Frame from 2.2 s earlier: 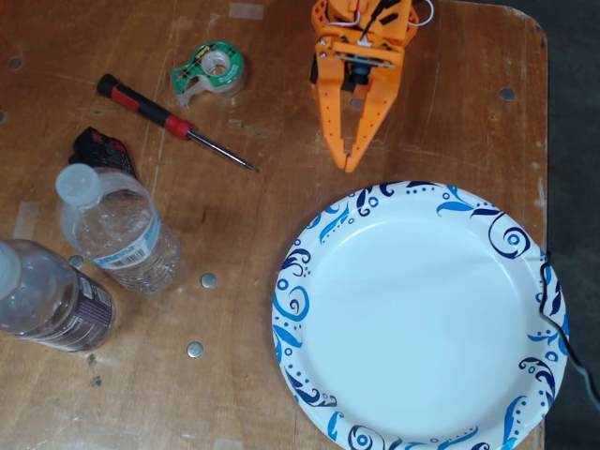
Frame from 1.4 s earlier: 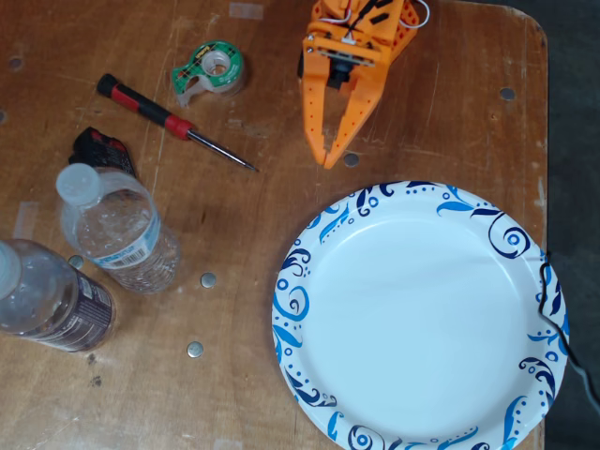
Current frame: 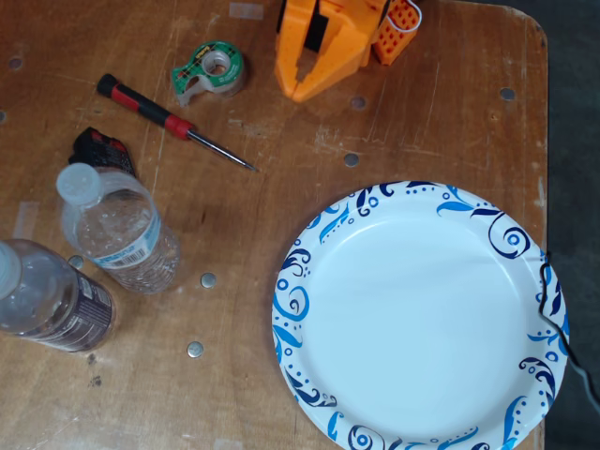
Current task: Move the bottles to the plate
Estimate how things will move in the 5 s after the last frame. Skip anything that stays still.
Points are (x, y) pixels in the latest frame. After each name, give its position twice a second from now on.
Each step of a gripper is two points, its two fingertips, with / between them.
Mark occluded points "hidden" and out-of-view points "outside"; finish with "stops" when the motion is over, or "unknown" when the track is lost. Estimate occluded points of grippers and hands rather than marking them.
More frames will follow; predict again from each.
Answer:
clear water bottle with blue label: (120, 230) (120, 230) (120, 230) (120, 230) (120, 230) (120, 230) (120, 230) (120, 230) (120, 230) (121, 227) (110, 220)
gripper: (293, 100)/(292, 100) (293, 98)/(293, 98) (277, 85)/(277, 85) (213, 103)/(212, 103) (123, 154)/(89, 132) (124, 200)/(81, 175) (103, 209)/(62, 183) (91, 230)/(52, 203) (84, 226)/(47, 200) (69, 216)/(56, 205) (49, 198)/(39, 189)

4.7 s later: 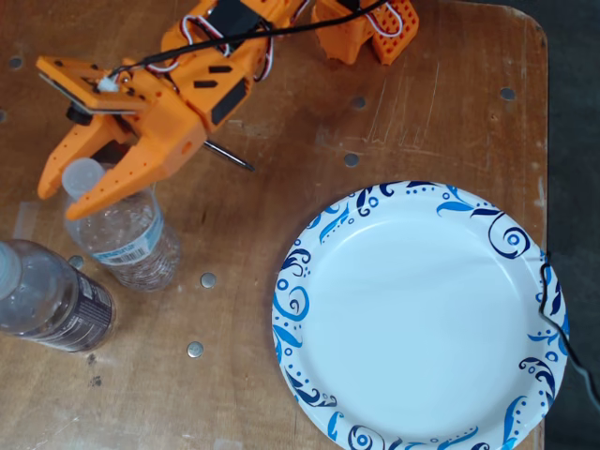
clear water bottle with blue label: (122, 226) (101, 216) (243, 204) (390, 199) (422, 211) (443, 215) (450, 215) (455, 224) (466, 221) (474, 216) (473, 217)
gripper: (63, 209)/(51, 200) (29, 184)/(18, 175) (161, 152)/(143, 149) (409, 193)/(385, 196) (447, 207)/(425, 212) (479, 205)/(459, 211) (486, 200)/(466, 207) (492, 233)/(467, 240) (518, 236)/(478, 251) (560, 213)/(517, 233) (511, 133)/(463, 152)

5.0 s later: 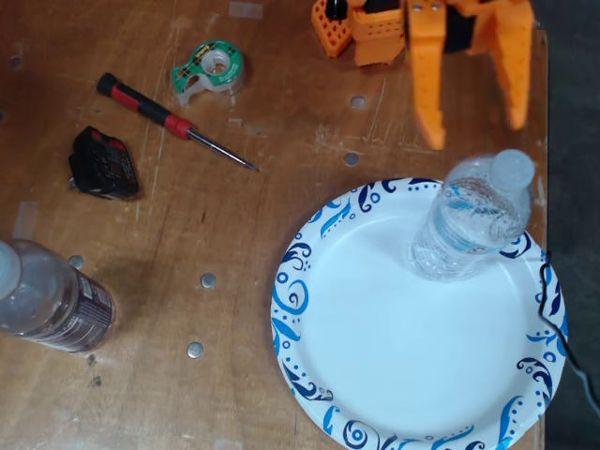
wide-cap bottle with purple label: (45, 294) (45, 294) (45, 294) (45, 294) (45, 294) (47, 298) (42, 297) (68, 286) (228, 219) (311, 239) (370, 265)
gripper: (511, 133)/(463, 152) (170, 133)/(122, 118) (56, 249)/(7, 213) (6, 277)/outside outside outside outside outside (223, 211)/(178, 201) (333, 244)/(288, 243) (410, 254)/(363, 260)

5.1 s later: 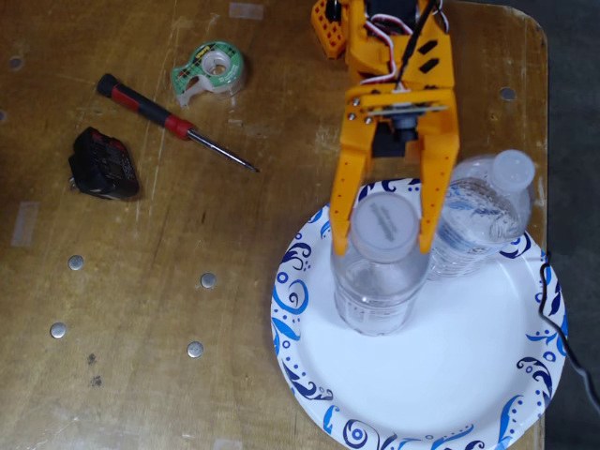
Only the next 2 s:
wide-cap bottle with purple label: (381, 265) (396, 263) (394, 285) (390, 285) (383, 283)
gripper: (416, 254)/(369, 260) (440, 260)/(395, 267) (434, 290)/(390, 297) (429, 291)/(383, 298) (416, 292)/(368, 298)

